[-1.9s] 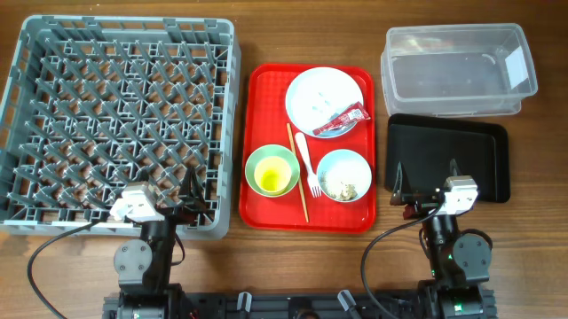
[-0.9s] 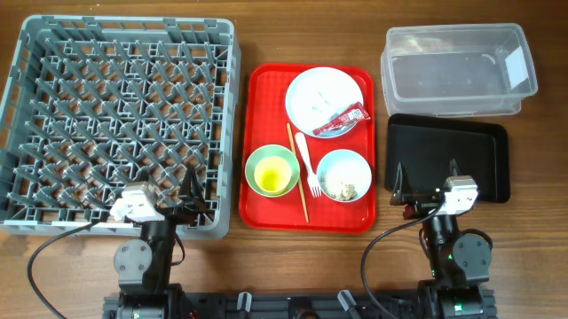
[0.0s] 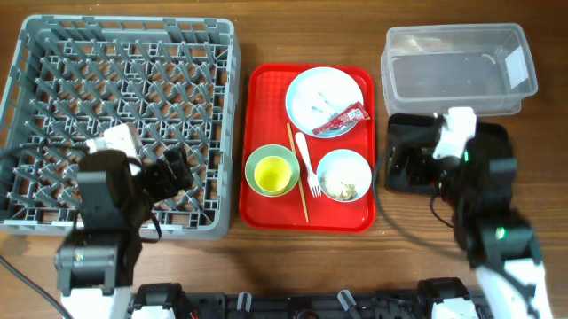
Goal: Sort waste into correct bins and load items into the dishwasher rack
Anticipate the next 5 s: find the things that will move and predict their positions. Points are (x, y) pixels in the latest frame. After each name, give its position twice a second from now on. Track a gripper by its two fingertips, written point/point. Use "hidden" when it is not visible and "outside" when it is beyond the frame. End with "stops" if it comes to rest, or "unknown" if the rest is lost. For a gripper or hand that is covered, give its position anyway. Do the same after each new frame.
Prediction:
crumpled white napkin: (323, 101) (323, 101) hidden hidden (418, 88) (411, 85) (409, 84) (409, 84) hidden hidden (409, 84)
red wrapper: (343, 120) (343, 120) (343, 120) (343, 121) (344, 121) (344, 121) (343, 120) (337, 119) (381, 87) (418, 78) (442, 90)
robot's right gripper: (389, 138)/(435, 136) (345, 95)/(388, 82) (298, 103)/(325, 92) (319, 108)/(320, 108) (413, 43)/(447, 62) (325, 99)/(357, 109) (316, 115)/(342, 127) (325, 117)/(342, 126) (340, 107)/(340, 108) (433, 50)/(453, 68) (339, 139)/(364, 140)

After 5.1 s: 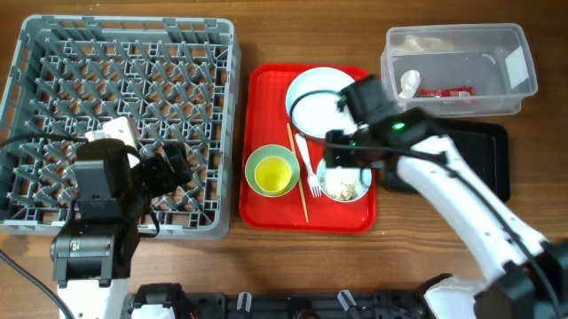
light blue bowl: (343, 175) (345, 169) (364, 154) (406, 133) (424, 127) (441, 127) (434, 139) (413, 129) (404, 127) (394, 126) (359, 116)
rice and food scraps: (343, 184) (345, 178) (364, 162) (409, 153) (425, 164) (436, 163) stops
robot's right gripper: (325, 154)/(346, 154) (317, 169)/(320, 170) (338, 139)/(339, 139) (392, 127)/(392, 128) (445, 109)/(445, 110) (458, 102)/(458, 102) (438, 116)/(438, 116) (399, 111)/(399, 111) (431, 88)/(431, 88) (451, 91)/(451, 91) (340, 92)/(340, 92)

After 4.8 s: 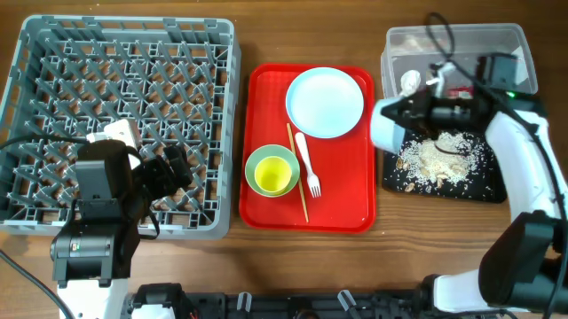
light blue bowl: (388, 125) (315, 103) stops
yellow cup: (272, 175) (272, 175) (272, 175) (270, 157) (267, 140) (269, 125) (280, 113) (281, 119) (281, 119) (282, 118) (271, 114)
robot's left gripper: (136, 166)/(182, 151) (136, 166)/(182, 151) (136, 168)/(182, 152) (136, 169)/(183, 153) (139, 166)/(184, 149) (231, 101)/(248, 111) (254, 103)/(257, 130) (275, 109)/(274, 136) (278, 115)/(276, 139) (277, 115)/(277, 134) (275, 114)/(275, 130)
robot's right gripper: (381, 110)/(381, 110) (299, 106)/(299, 106) (296, 125)/(314, 120) (283, 178)/(292, 176) (312, 128)/(312, 128) (282, 129)/(282, 129) (293, 116)/(293, 116) (293, 120)/(293, 120) stops

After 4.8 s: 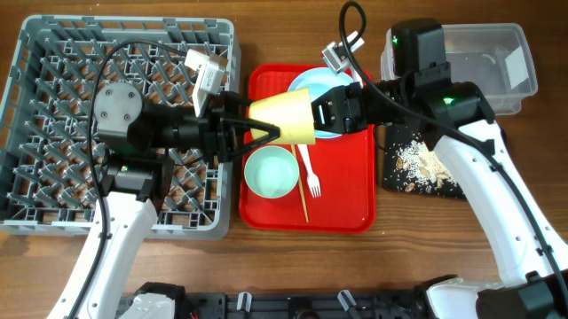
yellow cup: (282, 118) (254, 107) (198, 128) (145, 157) (147, 163) stops
green bowl: (272, 171) (272, 171) (272, 171) (272, 171) (272, 171) (272, 171) (272, 171) (267, 179) (233, 115) (195, 92) (173, 110)
robot's left gripper: (277, 116)/(277, 132) (245, 112)/(248, 118) (184, 142)/(201, 132) (127, 166)/(151, 153) (134, 168)/(157, 157) (124, 172)/(167, 151) (255, 148)/(297, 155) (294, 187)/(294, 187) (267, 111)/(267, 111) (198, 82)/(198, 82) (151, 112)/(153, 91)
robot's right gripper: (293, 121)/(293, 121) (292, 118)/(294, 119) (332, 133)/(348, 135) (361, 131)/(377, 134) (361, 131)/(377, 135) (364, 136)/(382, 140) (402, 121)/(447, 137) (402, 123)/(447, 138) stops

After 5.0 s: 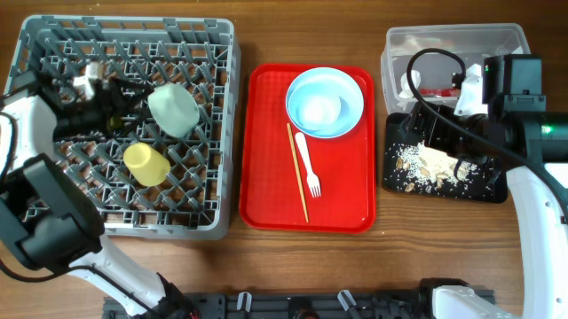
light blue bowl: (316, 106) (316, 106) (316, 106) (307, 104) (242, 57) (193, 59) (176, 69) hidden (176, 69) stops
light blue plate: (324, 102) (324, 102) (324, 102) (315, 108) stops
wooden chopstick: (297, 173) (297, 173) (297, 173) (295, 174) (295, 175) (295, 175) (295, 175) (295, 175) (295, 175) (293, 175) (282, 178)
robot's left gripper: (151, 112)/(153, 91) (146, 96)/(164, 78) (298, 88)/(339, 101) (322, 123)/(322, 123) (266, 53)/(266, 53) (195, 52)/(195, 52) (125, 67)/(119, 52) (187, 111)/(219, 90) (266, 172)/(309, 167) (263, 183)/(302, 176) (274, 184)/(288, 181)
robot's right gripper: (402, 126)/(447, 141) (412, 127)/(460, 141) (428, 133)/(478, 151) (428, 133)/(478, 151) (429, 134)/(479, 152) (428, 136)/(479, 154) stops

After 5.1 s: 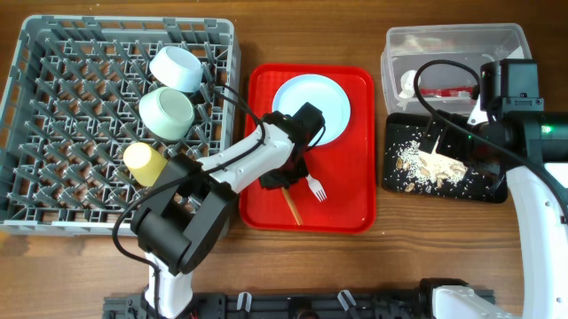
wooden chopstick: (280, 179) (255, 163) (222, 141) stops
white plastic fork: (305, 172) (305, 172) (305, 172) (305, 172) (305, 172) (303, 173) (298, 176) (288, 179) (285, 179) (275, 175) (266, 172)
robot's left gripper: (278, 184)/(283, 182) (268, 146)/(268, 146) (212, 123)/(213, 123) (240, 120)/(273, 123) (295, 182)/(329, 179) (301, 189)/(313, 188) (299, 193)/(304, 193) (276, 168)/(279, 168) (263, 184)/(287, 184) (272, 195)/(287, 198) (274, 196)/(274, 196)

